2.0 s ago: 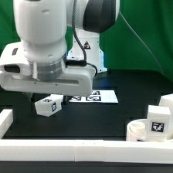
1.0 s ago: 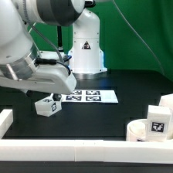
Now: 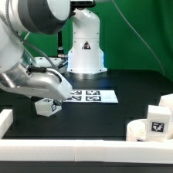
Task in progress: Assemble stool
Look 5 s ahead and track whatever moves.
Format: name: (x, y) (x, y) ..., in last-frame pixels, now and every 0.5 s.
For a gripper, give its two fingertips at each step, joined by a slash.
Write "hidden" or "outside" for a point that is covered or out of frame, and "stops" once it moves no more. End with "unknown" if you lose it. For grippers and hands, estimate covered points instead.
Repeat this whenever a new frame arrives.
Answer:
white stool leg: (49, 105) (49, 105) (49, 105) (54, 104) (75, 94) (89, 88) (98, 87) (109, 87) (119, 90) (136, 93) (138, 91)
gripper: (37, 101)/(57, 104) (36, 105)/(56, 108) (39, 107)/(55, 110) (44, 107)/(55, 109) (75, 91)/(86, 94) (78, 94)/(90, 98) (95, 81)/(108, 83) (100, 87)/(115, 88) (110, 87)/(127, 88) (133, 88)/(150, 87) (131, 85)/(148, 85)

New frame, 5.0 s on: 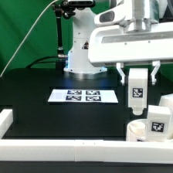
white stool leg: (138, 91) (139, 93) (141, 101) (139, 103) (139, 106) (139, 107) (136, 106) stops
white stool leg: (158, 125) (158, 125) (156, 125) (156, 125) (154, 124) (154, 124) (152, 124) stops
gripper: (131, 85)/(148, 85) (132, 87)/(150, 86) (134, 94)/(151, 94) (131, 96)/(148, 96) (132, 100)/(150, 101) (132, 100)/(150, 101) (124, 95)/(157, 95) (123, 85)/(157, 84) (116, 87)/(149, 86) (112, 87)/(145, 85) (120, 94)/(154, 93)

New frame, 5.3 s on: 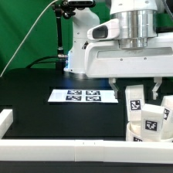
white stool leg: (136, 106) (135, 106) (133, 106) (135, 107) (141, 108) (144, 107) stops
white stool leg: (152, 124) (149, 124) (147, 124) (146, 124) (148, 124) (146, 124) stops
gripper: (120, 98)/(153, 98) (128, 98)/(145, 98) (124, 99)/(139, 100) (131, 99)/(141, 102) (138, 99)/(142, 103) (141, 99)/(142, 103) (140, 86)/(156, 90) (135, 86)/(160, 88) (131, 90)/(165, 88) (129, 90)/(161, 88) (137, 91)/(161, 87)

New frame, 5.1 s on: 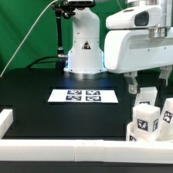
white stool leg: (145, 107) (145, 107) (145, 107) (145, 107) (146, 107) (146, 108) (144, 108) (147, 108) (150, 108) stops
white stool leg: (146, 124) (146, 124) (145, 124) (144, 124) (138, 123) (134, 122) (134, 122) (135, 121) (136, 119) (134, 118) (133, 117)
white stool leg: (168, 118) (168, 118) (168, 118) (168, 118) (166, 119) (165, 119) (165, 119) (167, 120) (168, 121) (168, 121) (167, 122)
round white stool seat: (152, 135) (152, 135) (151, 135) (151, 135) (149, 135) (147, 135) (147, 135) (150, 135) (152, 134) stops
gripper: (138, 92)/(160, 87) (137, 93)/(150, 87) (140, 98)/(142, 91) (140, 97)/(141, 93) (135, 96)/(145, 93) (136, 96)/(150, 95) (135, 95)/(152, 96) (141, 95)/(157, 97) (146, 95)/(159, 97) (154, 95)/(160, 97) (157, 95)/(159, 98)

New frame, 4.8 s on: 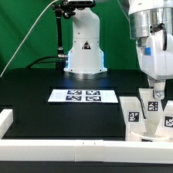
gripper: (156, 95)/(159, 98) (154, 89)/(164, 94) (150, 87)/(171, 89) (147, 84)/outside (143, 86)/outside (144, 86)/(170, 83) (149, 90)/(163, 86) (152, 97)/(152, 91) (152, 96)/(153, 93) (151, 95)/(154, 93) (149, 95)/(160, 93)

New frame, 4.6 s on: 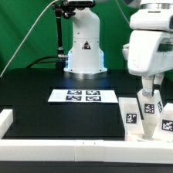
white stool leg: (151, 108) (154, 108) (157, 109) (159, 109) (162, 110) (163, 110) (165, 111) (166, 111) stops
white stool leg: (131, 118) (132, 117) (132, 117) (132, 115) (132, 113) (131, 112) stops
white stool leg: (166, 124) (165, 124) (164, 124) (162, 124) (159, 124) (157, 123) (155, 123) stops
gripper: (150, 95)/(155, 93) (151, 94)/(163, 94) (151, 94)/(167, 94) (152, 93)/(170, 94) (157, 93)/outside (160, 92)/(171, 95) (163, 92)/(171, 95) (167, 88)/outside (164, 89)/outside (160, 92)/outside (159, 93)/outside

